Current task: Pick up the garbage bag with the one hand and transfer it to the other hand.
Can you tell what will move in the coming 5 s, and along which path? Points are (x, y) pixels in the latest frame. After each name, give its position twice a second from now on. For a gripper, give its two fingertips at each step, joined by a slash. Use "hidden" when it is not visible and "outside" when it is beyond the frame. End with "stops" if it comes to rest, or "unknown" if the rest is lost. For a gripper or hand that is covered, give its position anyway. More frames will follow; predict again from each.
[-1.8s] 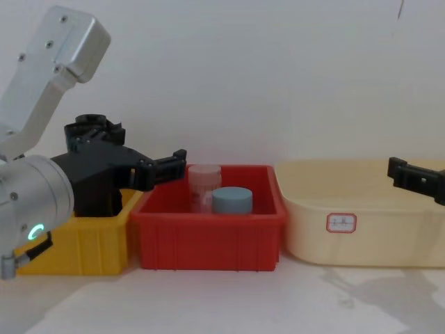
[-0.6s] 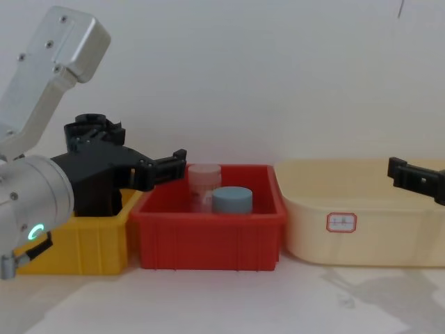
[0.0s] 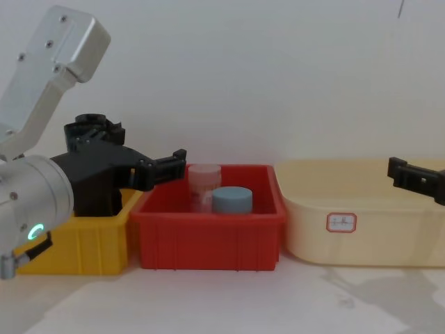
black garbage bag roll: (95, 190) (95, 190) (95, 190) (95, 190) (95, 190) (98, 190) (100, 189) (103, 158) (107, 105) (129, 81) (167, 81)
robot's left gripper: (128, 133)/(186, 156) (97, 144)/(156, 165) (49, 155)/(108, 170) (41, 159)/(99, 166) (66, 152)/(120, 159) (82, 145)/(131, 155) (97, 146)/(124, 151) (102, 136)/(127, 142) (107, 67)/(132, 74) (128, 29)/(152, 35) (169, 39)/(191, 41)
robot's right gripper: (389, 159)/outside (389, 159)/outside (389, 159)/outside (389, 159)/outside (389, 159)/outside (389, 159)/outside (389, 159)/outside (389, 159)/outside (389, 159)/outside (387, 156)/outside (355, 124)/(412, 109)

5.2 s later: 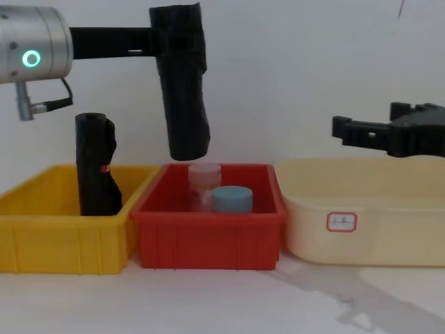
black garbage bag roll: (182, 81) (214, 79) (244, 78) (264, 80) (267, 85) (263, 88) (266, 89) (274, 88) (282, 89) (288, 92) (289, 92)
robot's left gripper: (182, 37)/(204, 38) (215, 33)/(237, 33) (247, 33)/(270, 33) (272, 33)/(295, 32) (278, 42)/(300, 42) (271, 47)/(292, 49) (276, 44)/(297, 46) (281, 42)/(303, 42) (289, 46)/(310, 45) (291, 49)/(313, 48) (291, 50)/(313, 49)
robot's right gripper: (332, 119)/(386, 103) (292, 135)/(343, 117) (277, 137)/(327, 120) (276, 128)/(325, 113) (266, 127)/(312, 114) (266, 132)/(310, 120) (257, 127)/(302, 117) (245, 124)/(290, 116) (247, 118)/(292, 112) (257, 114)/(285, 111) (259, 114)/(285, 111)

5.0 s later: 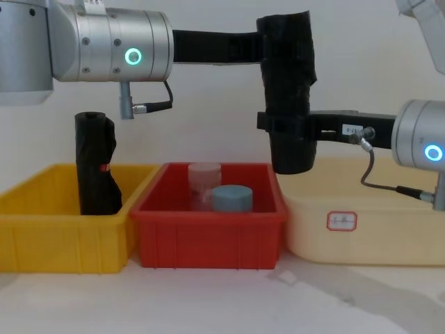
black garbage bag roll: (289, 92) (315, 95) (342, 97) (358, 114) (331, 187) (326, 205) stops
robot's left gripper: (291, 50)/(313, 49) (282, 52)/(322, 50) (237, 49)/(283, 44) (175, 62)/(220, 56) (152, 67)/(198, 61) (145, 68)/(191, 62) stops
robot's right gripper: (259, 114)/(285, 111) (271, 105)/(298, 103) (308, 105)/(334, 103) (337, 123)/(366, 118) (340, 130)/(386, 122) (339, 132)/(385, 123) (308, 143)/(349, 131) (273, 150)/(312, 135) (252, 161)/(289, 141) (231, 181)/(268, 158) (217, 192)/(253, 168)

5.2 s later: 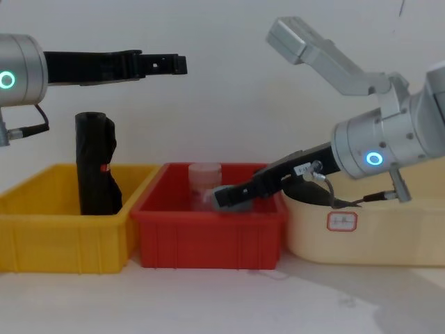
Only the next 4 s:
toothpick jar with blue lid: (232, 220) (233, 220) (233, 220) (235, 204) (242, 164) (279, 168) (311, 218) stops
robot's right gripper: (214, 196)/(250, 173) (208, 205)/(244, 183) (206, 208)/(237, 189) (208, 200)/(233, 186) (218, 142)/(244, 133) (277, 91)/(304, 87) (311, 88)/(350, 83) (305, 92)/(351, 82) (282, 108)/(333, 95)

